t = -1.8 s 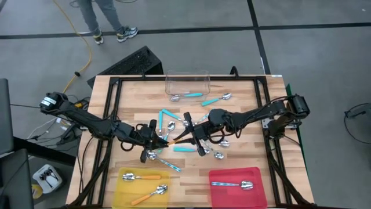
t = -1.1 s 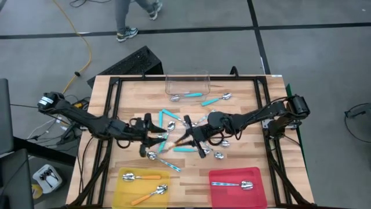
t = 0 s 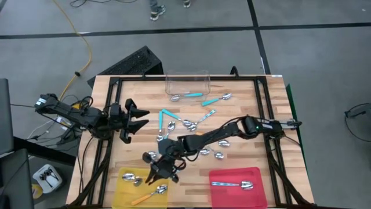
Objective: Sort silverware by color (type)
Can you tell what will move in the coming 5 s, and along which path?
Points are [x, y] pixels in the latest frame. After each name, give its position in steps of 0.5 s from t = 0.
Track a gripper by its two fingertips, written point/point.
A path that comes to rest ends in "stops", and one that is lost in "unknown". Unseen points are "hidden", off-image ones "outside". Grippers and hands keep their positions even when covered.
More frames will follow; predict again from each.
robot's left gripper: [149, 113]/[149, 120] [150, 112]/[150, 119] [150, 112]/[150, 119] [151, 112]/[151, 119] [151, 112]/[151, 119] [151, 113]/[152, 120] [151, 112]/[151, 118] [150, 110]/[153, 116] [155, 113]/[160, 117] [158, 115]/[163, 119] [158, 116]/[163, 119]
robot's right gripper: [148, 183]/[146, 182] [149, 190]/[148, 189] [146, 187]/[145, 186] [148, 188]/[145, 186] [148, 186]/[145, 184] [149, 185]/[143, 181] [155, 160]/[150, 154] [192, 119]/[189, 112] [214, 96]/[215, 89] [224, 95]/[226, 87] [229, 107]/[230, 99]

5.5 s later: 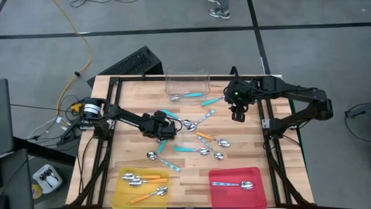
teal-handled spoon: [160, 127] [159, 127] [159, 128] [162, 132] [170, 138] [178, 145] [183, 149] [183, 149] [183, 149] [184, 148] [184, 146]
robot's left gripper: [158, 118]/[164, 120] [160, 121]/[164, 123] [161, 122]/[162, 123] [164, 119]/[165, 120] [177, 122]/[178, 124] [191, 138]/[191, 140] [189, 150]/[188, 152] [189, 150]/[188, 152] [188, 152]/[187, 153] [189, 147]/[188, 149] [189, 147]/[188, 148]
robot's right gripper: [229, 109]/[230, 102] [228, 113]/[228, 106] [228, 118]/[228, 110] [227, 120]/[226, 112] [222, 126]/[221, 117] [212, 134]/[210, 125] [206, 146]/[204, 135] [195, 150]/[193, 138] [193, 155]/[189, 144] [195, 159]/[192, 149] [193, 153]/[191, 148]

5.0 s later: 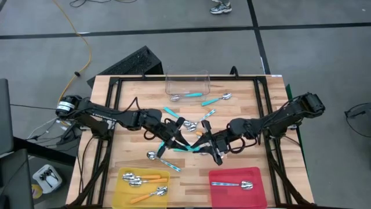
teal-handled spoon: [184, 146] [185, 145] [188, 140] [194, 135] [196, 118] [193, 105] [190, 93] hidden hidden hidden hidden
robot's left gripper: [189, 147]/[188, 148] [191, 143]/[189, 146] [192, 132]/[190, 142] [175, 107]/[178, 117] [157, 94]/[162, 102] [155, 96]/[160, 105] [154, 94]/[159, 103] [144, 92]/[148, 100] [136, 88]/[140, 95] stops
robot's right gripper: [193, 153]/[191, 148] [192, 150]/[191, 147] [190, 146]/[189, 143] [190, 138]/[190, 135] [189, 116]/[190, 114] [187, 104]/[188, 101] [180, 87]/[182, 84] [180, 84]/[182, 82] [181, 82]/[183, 80] [181, 83]/[183, 81] [182, 88]/[186, 82]

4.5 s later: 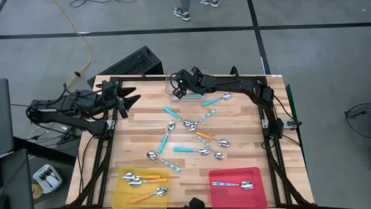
robot's left gripper: [136, 89]/[140, 95] [135, 89]/[140, 95] [136, 90]/[141, 97] [140, 97]/[144, 105] [145, 100]/[147, 110] [151, 113]/[152, 124] [158, 125]/[158, 135] [167, 127]/[167, 138] [168, 127]/[168, 138] [164, 123]/[164, 133] [160, 121]/[161, 131]
robot's right gripper: [181, 83]/[183, 81] [182, 88]/[186, 82] [183, 80]/[187, 74] [216, 66]/[220, 58] [251, 92]/[252, 84] [234, 117]/[234, 109] [227, 127]/[226, 120] [214, 127]/[215, 120] [213, 127]/[213, 120] [233, 115]/[232, 108] [239, 119]/[238, 112]

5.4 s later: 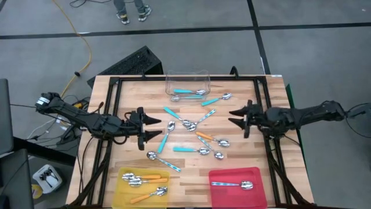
orange-handled spoon: [213, 139] [213, 139] [213, 139] [213, 139] [212, 139] [214, 133] [215, 126] [217, 121] [216, 126] [214, 132] [209, 140]
robot's right gripper: [227, 120]/[228, 113] [217, 127]/[219, 121] [210, 138]/[212, 131] [208, 140]/[210, 134] [210, 137]/[211, 135] [210, 133]/[211, 131] [211, 123]/[212, 121] [214, 118]/[215, 116] [212, 127]/[213, 125] [211, 132]/[211, 129] [210, 139]/[210, 137]

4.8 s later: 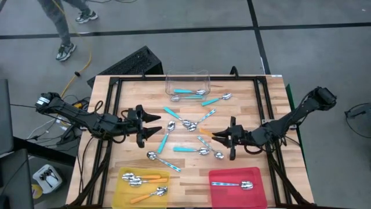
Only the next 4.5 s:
orange-handled spoon: [215, 136] [201, 146] [186, 156] [171, 167] [154, 184] [146, 189] [148, 183] [150, 186] stops
robot's left gripper: [161, 118]/[162, 127] [160, 116]/[161, 126] [156, 112]/[156, 122] [155, 111]/[155, 119] [154, 111]/[154, 118] [154, 110]/[154, 118] [154, 111]/[154, 118] [155, 111]/[154, 118] [155, 114]/[154, 121] [155, 114]/[154, 122]
robot's right gripper: [212, 137]/[212, 135] [200, 147]/[200, 144] [185, 157]/[185, 154] [172, 170]/[171, 167] [154, 186]/[153, 183] [146, 190]/[145, 187] [146, 186]/[144, 181] [148, 185]/[145, 176] [172, 174]/[167, 166] [201, 148]/[197, 139]

